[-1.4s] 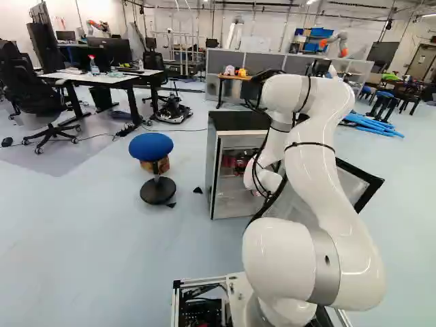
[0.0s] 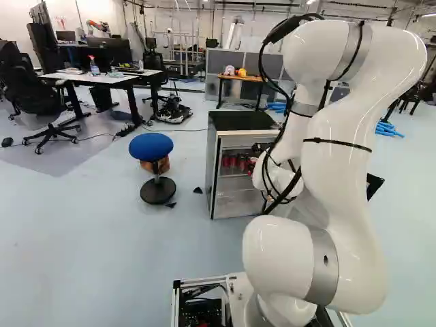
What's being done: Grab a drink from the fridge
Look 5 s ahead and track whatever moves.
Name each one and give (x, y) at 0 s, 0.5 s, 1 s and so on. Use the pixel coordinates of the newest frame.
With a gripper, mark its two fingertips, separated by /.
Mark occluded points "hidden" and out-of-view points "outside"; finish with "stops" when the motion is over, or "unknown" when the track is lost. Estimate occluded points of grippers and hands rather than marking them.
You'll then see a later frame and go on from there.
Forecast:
red soda can: (252, 166) (257, 161) (261, 156) (262, 150) (261, 144) (260, 136) (258, 130) (257, 124) hidden hidden hidden
robot's right gripper: (249, 163)/(257, 164) (252, 158)/(261, 158) (256, 152)/(264, 153) (257, 146)/(266, 147) (256, 140)/(265, 140) (254, 133)/(263, 133) (253, 127)/(262, 127) (253, 121)/(262, 121) (253, 116)/(262, 116) (251, 115)/(260, 115) (249, 115)/(257, 116)

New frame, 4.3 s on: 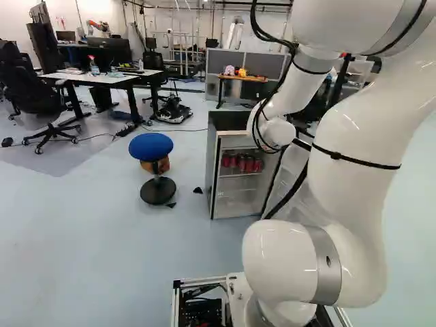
robot's right gripper: (252, 114)/(261, 115) (250, 115)/(258, 116) (248, 116)/(256, 116) (247, 116)/(255, 117) (242, 116)/(261, 118) (243, 119)/(266, 121) (250, 120)/(275, 123) (259, 127)/(285, 131) (269, 134)/(296, 138) (278, 139)/(306, 145) (286, 144)/(316, 151)

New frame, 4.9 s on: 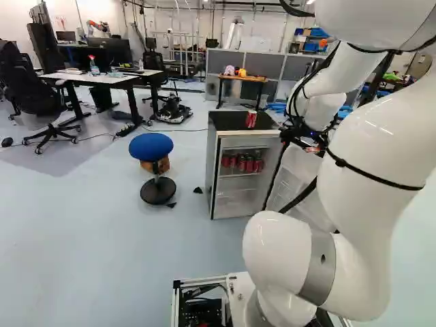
robot's right gripper: (285, 143)/(314, 150) (292, 145)/(323, 153) (300, 145)/(332, 154) (307, 145)/(339, 154) (314, 143)/(345, 152) (318, 141)/(348, 153) (322, 140)/(350, 155) (329, 141)/(358, 156) (327, 145)/(355, 161) (325, 151)/(352, 167) (323, 154)/(350, 170)

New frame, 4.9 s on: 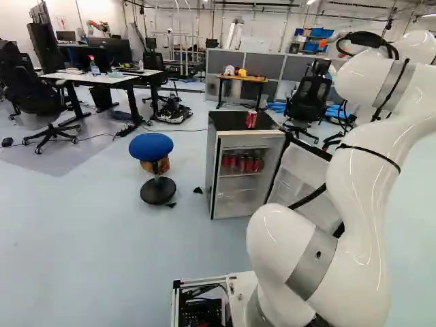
black mini fridge door with white lining: (316, 194) (316, 195) (314, 196) (308, 197) (301, 198) (294, 200) (285, 201) (273, 201) (264, 199) (257, 196) (253, 193)
robot's right gripper: (323, 154)/(350, 170) (324, 155)/(351, 171) (323, 157)/(350, 174) (321, 160)/(349, 177) (318, 162)/(346, 180) (312, 164)/(341, 182) (303, 165)/(332, 183) (294, 165)/(323, 182) (285, 164)/(314, 180) (277, 161)/(305, 176) (269, 158)/(296, 171)

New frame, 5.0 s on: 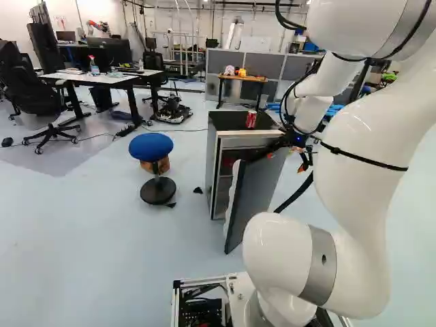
black mini fridge door with white lining: (253, 193) (251, 190) (250, 187) (249, 184) (249, 182) (248, 180) stops
robot's right gripper: (269, 158)/(296, 171) (260, 156)/(287, 167) (251, 155)/(277, 163) (242, 153)/(268, 158) (236, 150)/(261, 154) (233, 149)/(258, 150) (232, 147)/(256, 148) (232, 146)/(256, 147) (232, 146)/(256, 145) stops

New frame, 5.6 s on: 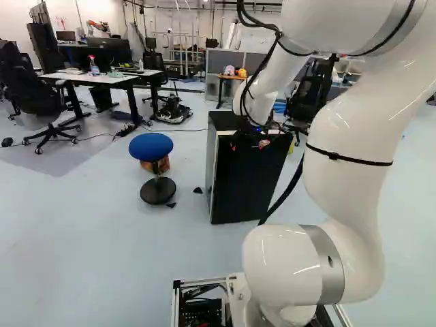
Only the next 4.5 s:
robot's right gripper: (234, 148)/(259, 146) (234, 142)/(259, 141) (236, 131)/(262, 131) (238, 119)/(263, 122) (241, 114)/(265, 117) (240, 114)/(264, 115) (241, 115)/(264, 116) (241, 112)/(265, 113) stops

